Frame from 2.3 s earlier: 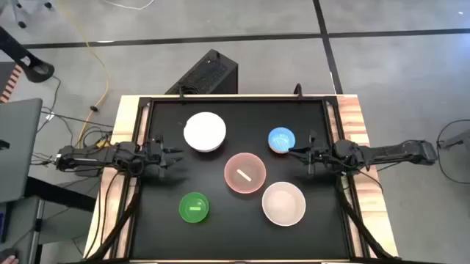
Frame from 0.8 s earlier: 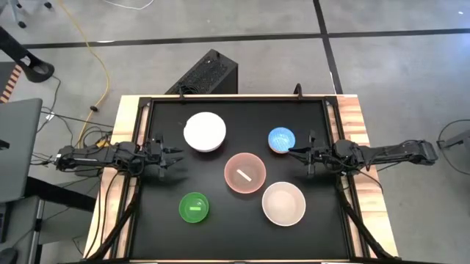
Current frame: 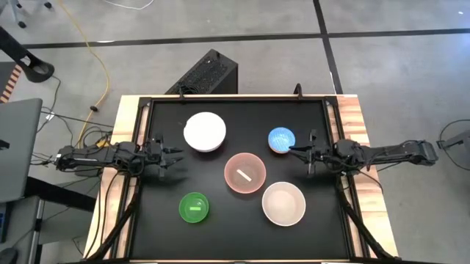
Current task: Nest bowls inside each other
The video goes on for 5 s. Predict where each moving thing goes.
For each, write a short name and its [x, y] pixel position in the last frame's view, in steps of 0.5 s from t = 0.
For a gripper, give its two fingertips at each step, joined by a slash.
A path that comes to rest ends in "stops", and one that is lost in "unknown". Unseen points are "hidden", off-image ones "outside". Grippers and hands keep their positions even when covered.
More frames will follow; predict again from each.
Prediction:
translucent pink bowl: [245, 173] [245, 173] [245, 173] [245, 173] [243, 172] [235, 168] [221, 148] [206, 125] [204, 124] [204, 128] [205, 130]
right gripper: [289, 147]/[289, 152] [277, 147]/[275, 153] [257, 151]/[254, 158] [248, 151]/[246, 159] [244, 150]/[243, 157] [240, 147]/[239, 151] [229, 128]/[228, 131] [219, 108]/[217, 111] [218, 109]/[216, 112] [219, 115]/[217, 117] [221, 112]/[215, 116]

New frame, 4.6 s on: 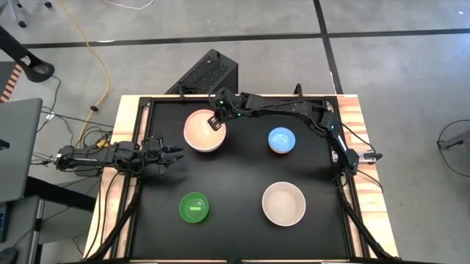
right gripper: [220, 116]/[217, 118] [221, 111]/[215, 115] [217, 116]/[211, 121] [212, 121]/[208, 129] [206, 140]/[204, 148] [205, 146]/[203, 154] [207, 147]/[205, 154] [205, 131]/[201, 138] [212, 117]/[207, 123] [216, 117]/[210, 123] [218, 117]/[212, 123]

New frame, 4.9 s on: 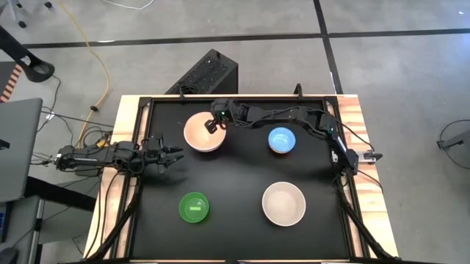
beige bowl: [283, 204] [283, 204] [283, 204] [283, 204] [283, 204] [268, 185] [252, 166] [226, 144] [201, 125] [202, 128] [204, 130]
right gripper: [218, 117]/[212, 123] [220, 115]/[214, 121] [252, 179]/[253, 187] [289, 219]/[295, 225] [292, 216]/[297, 222] [280, 186]/[282, 191] [268, 156]/[267, 159] [242, 129]/[240, 132] [215, 109]/[213, 112] [216, 114]/[213, 116] [220, 108]/[215, 113]

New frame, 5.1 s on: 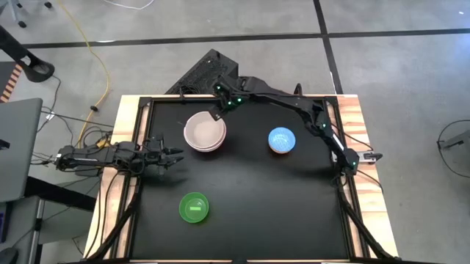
small blue bowl: [281, 140] [281, 140] [281, 140] [281, 140] [281, 140] [281, 140] [281, 140] [277, 135] [236, 128] [214, 125] [209, 126]
right gripper: [221, 106]/[215, 111] [205, 142]/[203, 150] [206, 196]/[208, 204] [240, 164]/[239, 172] [277, 133]/[273, 140] [286, 128]/[282, 135] [285, 128]/[283, 132] [281, 122]/[279, 125] [244, 115]/[242, 118] [223, 114]/[221, 117] [219, 116]/[216, 118]

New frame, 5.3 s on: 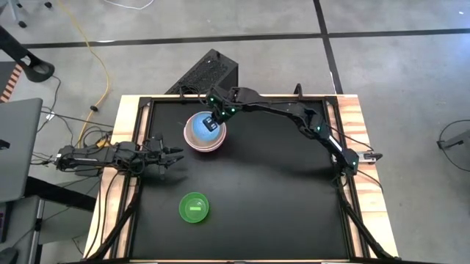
small green bowl: [194, 208] [194, 208] [194, 208] [194, 208] [194, 208] [194, 208] [196, 208] [196, 183] [200, 137] [201, 129] [201, 131]
right gripper: [216, 117]/[214, 119] [216, 119]/[214, 121] [217, 120]/[211, 125] [210, 148]/[206, 154] [204, 175]/[202, 182] [199, 192]/[199, 198] [200, 193]/[200, 196] [203, 168]/[202, 171] [209, 124]/[207, 127] [210, 116]/[208, 119] [211, 118]/[207, 122]

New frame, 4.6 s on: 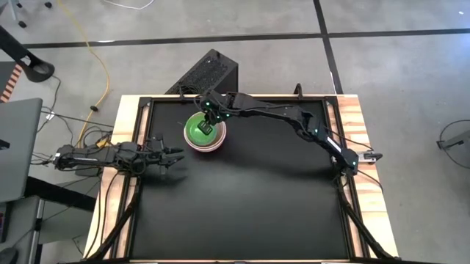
right gripper: [210, 117]/[208, 120] [211, 118]/[206, 123] [224, 124]/[219, 130] [234, 171]/[234, 178] [250, 169]/[250, 177] [265, 163]/[265, 170] [277, 163]/[277, 169] [286, 164]/[286, 169] stops

